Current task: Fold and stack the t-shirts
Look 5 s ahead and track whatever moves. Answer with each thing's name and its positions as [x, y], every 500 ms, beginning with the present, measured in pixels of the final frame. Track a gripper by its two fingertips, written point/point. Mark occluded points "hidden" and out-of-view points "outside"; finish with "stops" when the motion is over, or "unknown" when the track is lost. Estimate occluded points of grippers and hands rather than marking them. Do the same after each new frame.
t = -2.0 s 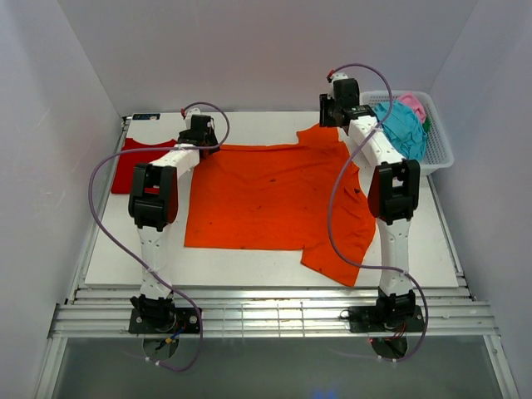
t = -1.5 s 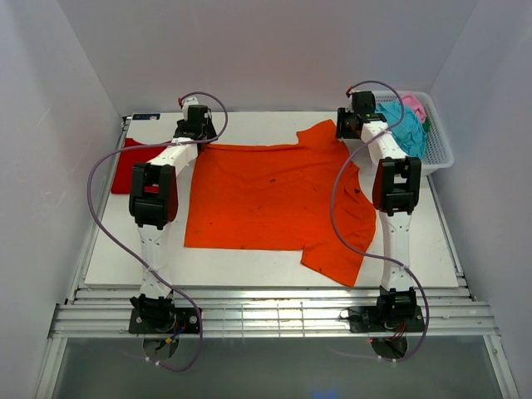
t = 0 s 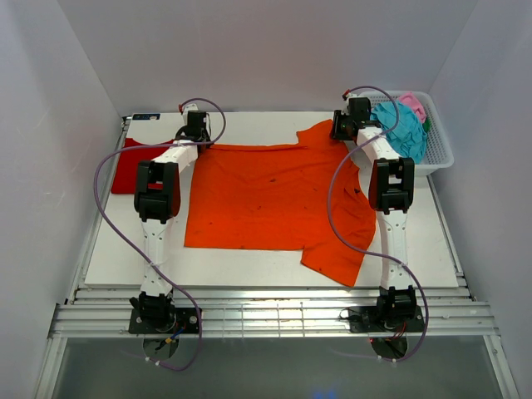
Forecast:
robot's left gripper: [202, 144]/[202, 144] [200, 142]/[200, 142] [197, 131]/[197, 131] [197, 161]/[197, 161] [191, 154]/[191, 154] [191, 171]/[191, 171] [191, 175]/[191, 175] [190, 176]/[190, 176] [189, 170]/[189, 170] [188, 169]/[188, 169] [175, 191]/[197, 180]
robot's right gripper: [332, 136]/[339, 136] [334, 134]/[335, 134] [340, 116]/[341, 116] [336, 146]/[337, 146] [338, 160]/[339, 160] [337, 178]/[338, 178] [339, 192]/[339, 192] stops

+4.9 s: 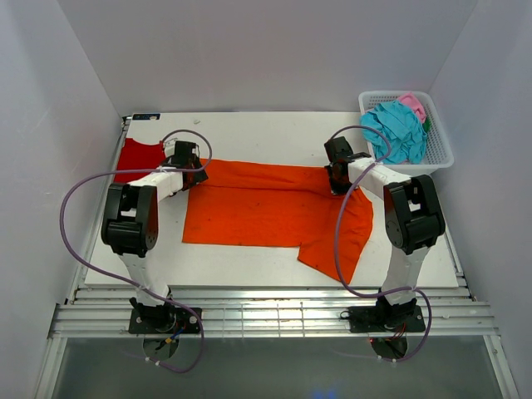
robot's left gripper: [176, 189]/[197, 179] [226, 153]/[226, 153] [251, 168]/[251, 168] [255, 170]/[255, 170] [254, 170]/[254, 170] [254, 170]/[254, 170] [254, 170]/[254, 170] [254, 171]/[254, 171] [273, 176]/[273, 176] [285, 179]/[285, 179] [281, 182]/[281, 182]
robot's right gripper: [342, 194]/[342, 194] [344, 187]/[348, 186] [339, 169]/[346, 167] [330, 171]/[337, 169] [333, 175]/[339, 174] [336, 181]/[336, 181] [339, 178]/[340, 178] [335, 202]/[336, 202] [330, 209]/[334, 207] [313, 190]/[319, 188] [306, 190]/[311, 188]

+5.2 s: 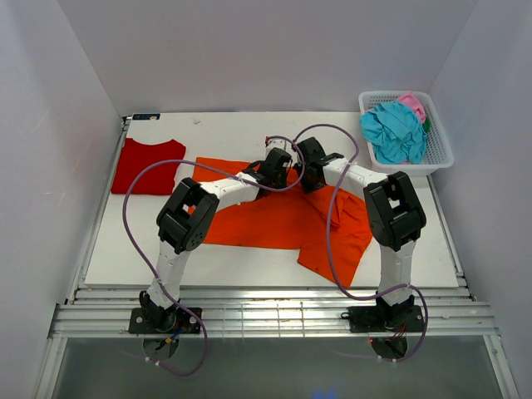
robot's left gripper: [281, 182]/[281, 182] [280, 182]/[280, 182] [279, 183]/[279, 183] [278, 183]/[278, 183] [276, 185]/[276, 185] [275, 185]/[275, 185] [275, 185]/[275, 185] [274, 186]/[274, 186] stops
robot's right gripper: [307, 190]/[311, 189] [314, 197]/[314, 197] [314, 200]/[314, 200] [313, 201]/[319, 199] [315, 197]/[322, 195] [319, 197]/[320, 197] [317, 198]/[318, 197] [315, 200]/[322, 198] [315, 198]/[322, 196] [314, 196]/[321, 194] [316, 196]/[317, 196]

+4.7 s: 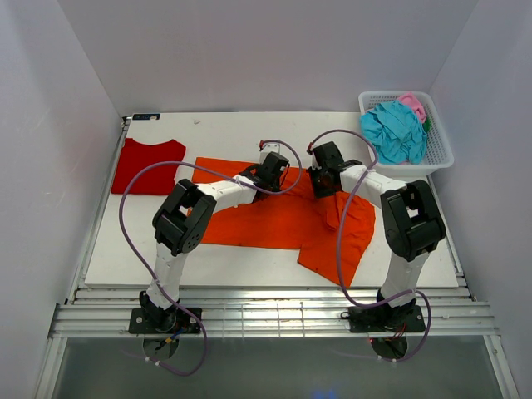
robot's left gripper: [271, 186]/[271, 186] [271, 185]/[271, 185] [271, 186]/[271, 186] [270, 186]/[270, 186] [270, 185]/[270, 185] [252, 179]/[252, 179] [224, 170]/[224, 170] [220, 168]/[220, 168] [205, 168]/[205, 168] [199, 167]/[199, 167] [198, 166]/[198, 166]
robot's right gripper: [316, 196]/[318, 195] [316, 195]/[316, 195] [306, 206]/[307, 206] [297, 218]/[301, 217] [312, 182]/[318, 180] [330, 185]/[337, 183] [340, 172]/[347, 171] [344, 176]/[348, 176] [352, 176]/[352, 176] [360, 177]/[360, 177] [359, 174]/[364, 173]

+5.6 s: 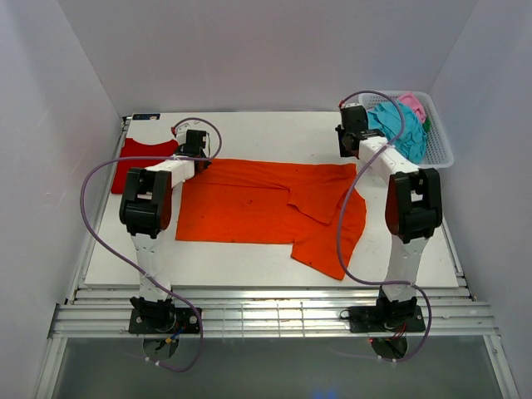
robot's left gripper: [198, 166]/[198, 166] [198, 166]/[198, 166] [198, 166]/[198, 166] [198, 166]/[198, 166] [198, 166]/[198, 166] [198, 166]/[198, 166] [189, 155]/[207, 148] [190, 162]/[214, 152] [181, 235]/[203, 223] [176, 238]/[197, 227] [173, 234]/[191, 223]
robot's right gripper: [348, 152]/[353, 151] [345, 162]/[351, 161] [346, 166]/[353, 164] [349, 169]/[349, 169] [355, 155]/[356, 155] [355, 156]/[359, 156] [366, 130]/[374, 130] [357, 140]/[366, 139] [330, 215]/[338, 214] [328, 233]/[336, 232] [333, 234]/[341, 233]

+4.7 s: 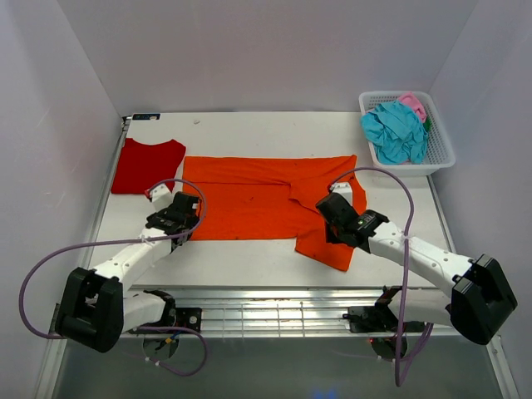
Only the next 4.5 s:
robot's left gripper: [170, 232]/[188, 220] [176, 236]/[194, 226] [176, 242]/[194, 232] [174, 242]/[192, 232] [175, 240]/[192, 230] [176, 239]/[191, 231] stops
robot's right gripper: [331, 233]/[339, 233] [336, 236]/[343, 235] [340, 247]/[344, 246] [339, 254]/[345, 254] [336, 262]/[344, 261] [334, 263]/[345, 262] [335, 264]/[337, 263] [334, 265]/[339, 264] [332, 272]/[343, 270] [332, 273]/[338, 273]

